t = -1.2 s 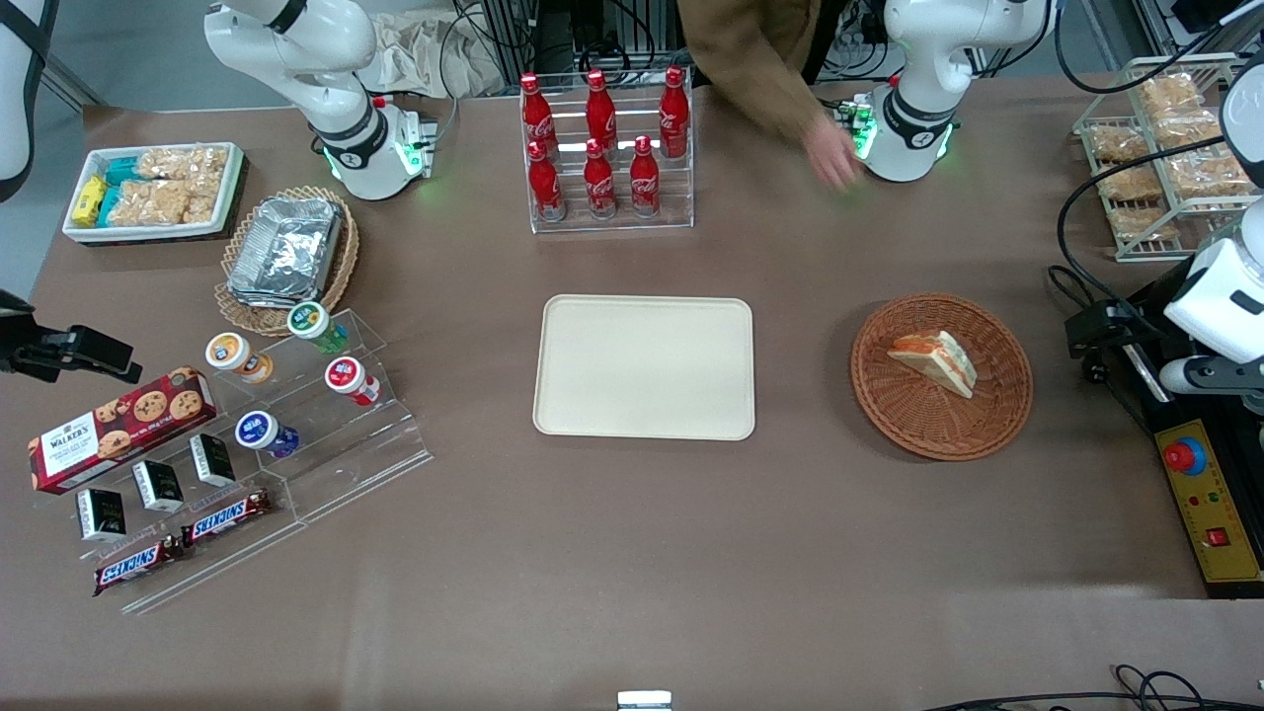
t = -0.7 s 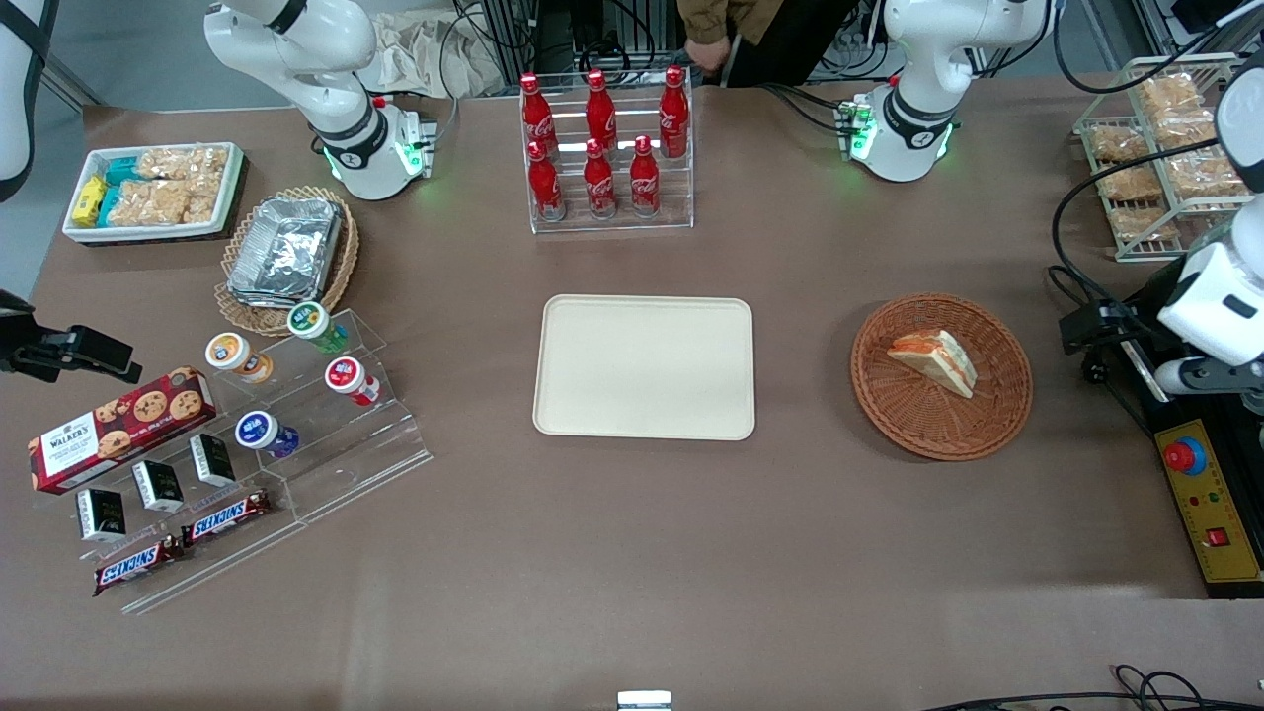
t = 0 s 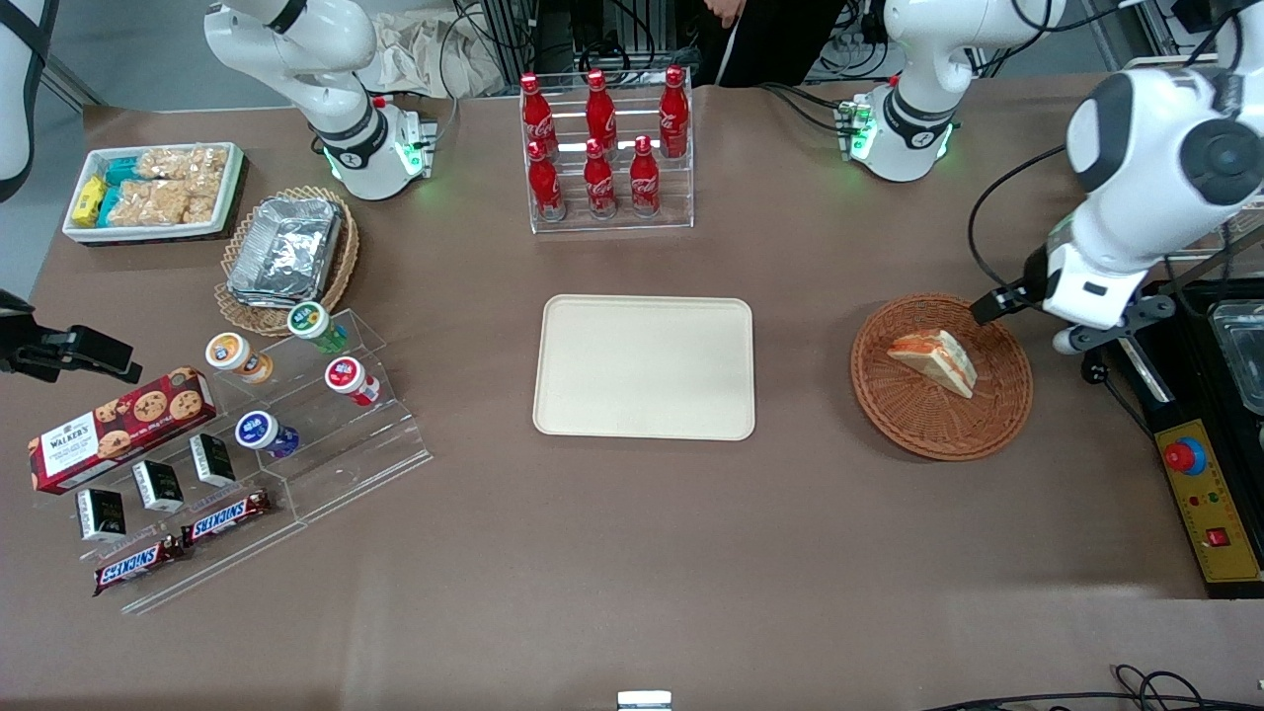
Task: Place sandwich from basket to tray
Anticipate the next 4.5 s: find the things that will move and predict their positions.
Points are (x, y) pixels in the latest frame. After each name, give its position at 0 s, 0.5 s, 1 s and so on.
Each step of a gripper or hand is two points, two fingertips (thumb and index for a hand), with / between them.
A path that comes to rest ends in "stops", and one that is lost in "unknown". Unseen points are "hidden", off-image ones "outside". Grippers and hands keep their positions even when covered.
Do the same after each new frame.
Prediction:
wrapped triangular sandwich: (934, 361) (934, 361) (934, 361) (937, 362) (970, 365) (966, 370) (837, 380) (737, 387) (732, 389) (727, 390)
human hand: (735, 14)/(725, 26) (686, 28)/(676, 46) (638, 32)/(630, 51) (685, 24)/(677, 41) outside outside outside outside outside (474, 36)/(466, 53)
gripper: (980, 321)/(1035, 297) (938, 363)/(975, 325) (925, 365)/(957, 327) (927, 361)/(944, 338) (968, 360)/(980, 344) (985, 348)/(1007, 337) (834, 331)/(845, 330) (728, 356)/(738, 356) (714, 377)/(731, 377) (721, 388)/(776, 387)

